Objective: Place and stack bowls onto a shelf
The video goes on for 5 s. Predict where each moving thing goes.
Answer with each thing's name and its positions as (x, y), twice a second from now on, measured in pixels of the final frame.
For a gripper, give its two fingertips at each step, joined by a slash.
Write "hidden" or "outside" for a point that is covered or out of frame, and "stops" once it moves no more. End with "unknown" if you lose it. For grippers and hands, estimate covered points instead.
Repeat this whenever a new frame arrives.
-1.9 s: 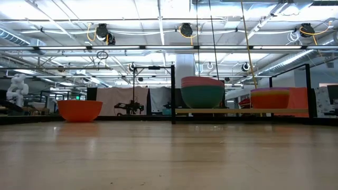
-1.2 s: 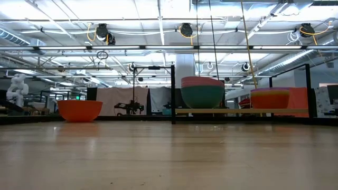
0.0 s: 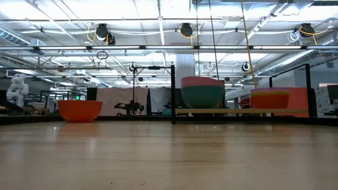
gray-blue bowl: hidden hidden (22, 31) (104, 23) (162, 23) (182, 32) (198, 45) (195, 60) (195, 67) stops
robot's left gripper: outside outside (12, 21)/(12, 21) (151, 12)/(151, 12) (172, 9)/(172, 9) (184, 20)/(184, 20) (201, 42)/(201, 42) (197, 59)/(197, 59) (197, 70)/(197, 70) (197, 70)/(197, 70) (200, 68)/(201, 68)

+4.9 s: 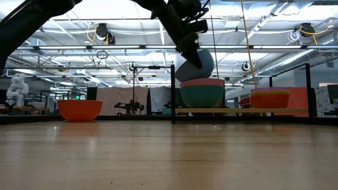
gray-blue bowl: (195, 68) (195, 68) (196, 68) (196, 68) (197, 71) (198, 74) (196, 74) stops
robot's left gripper: (200, 68)/(200, 68) (201, 67)/(201, 67) (201, 67)/(201, 67) (201, 61)/(202, 62) (201, 67)/(201, 68) (202, 71)/(203, 73) (199, 71)/(199, 73) (198, 73)/(198, 74) (198, 73)/(199, 74) (200, 72)/(201, 73) (201, 72)/(201, 72)

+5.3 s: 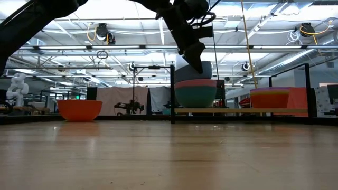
gray-blue bowl: (194, 74) (196, 75) (197, 76) (199, 80) (200, 83) (200, 83) (200, 83) (199, 84) (199, 84) (198, 87) (198, 87)
robot's left gripper: (200, 72)/(201, 73) (204, 70)/(204, 71) (202, 72)/(202, 73) (202, 72)/(202, 73) (200, 71)/(200, 72) (200, 49)/(200, 50) (184, 22)/(186, 21) (149, 40)/(151, 40) (139, 46)/(141, 46) (127, 51)/(129, 52) (106, 61)/(109, 62)
robot's right gripper: outside outside outside outside outside outside (216, 30)/(216, 30) (207, 55)/(207, 55) (207, 72)/(207, 72) (209, 73)/(209, 73) (222, 24)/(222, 24)

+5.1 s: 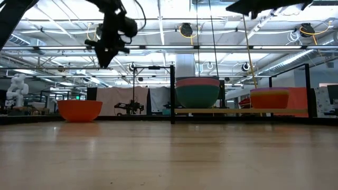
orange bowl: (80, 110) (80, 110) (79, 110) (78, 110) (78, 110) (78, 110) (78, 110) (78, 110) (107, 75) (137, 39) (156, 42)
robot's left gripper: (103, 67)/(106, 68) (95, 90)/(99, 91) (97, 95)/(101, 96) (89, 102)/(93, 103) (96, 97)/(99, 98) (95, 98)/(98, 99) (94, 100)/(97, 101) (88, 109)/(91, 111) (95, 101)/(95, 101) (139, 44)/(139, 44) (174, 16)/(174, 16)
robot's right gripper: (227, 16)/(227, 16) outside (238, 1)/(238, 1) (238, 1)/(238, 1) (238, 1)/(238, 1) (238, 1)/(238, 1) (238, 1)/(238, 1) outside outside outside outside

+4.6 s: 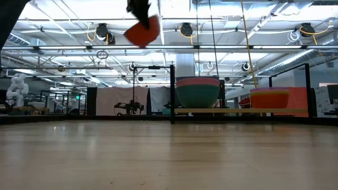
orange bowl: (143, 32) (160, 44) (177, 56) (194, 68) (194, 69) (195, 69) (195, 70) (195, 71) (195, 77) stops
robot's left gripper: (146, 32)/(146, 32) (179, 23)/(179, 23) (196, 52)/(196, 52) (197, 69)/(197, 68) (199, 59)/(200, 59) (188, 34)/(190, 33) (166, 17)/(169, 16) (158, 21)/(161, 20) (149, 25)/(151, 25) (116, 0)/outside outside
robot's right gripper: outside outside outside outside outside (231, 7)/(231, 7) (204, 36)/(204, 36) (193, 61)/(193, 61) (197, 49)/(197, 49) (235, 7)/(235, 7) (257, 7)/(257, 7)

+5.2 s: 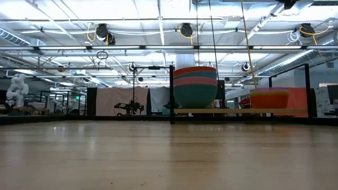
robot's left gripper: outside outside outside (29, 5)/(28, 1) (64, 15)/(62, 11) (81, 23)/(78, 19) (86, 43)/(83, 39) (87, 51)/(84, 47) stops
robot's right gripper: (261, 3)/(261, 3) outside (284, 6)/(284, 6) (267, 17)/(267, 17) (256, 28)/(256, 28) (253, 41)/(253, 41) (253, 47)/(253, 47) (253, 50)/(253, 50) (252, 53)/(252, 53) stops

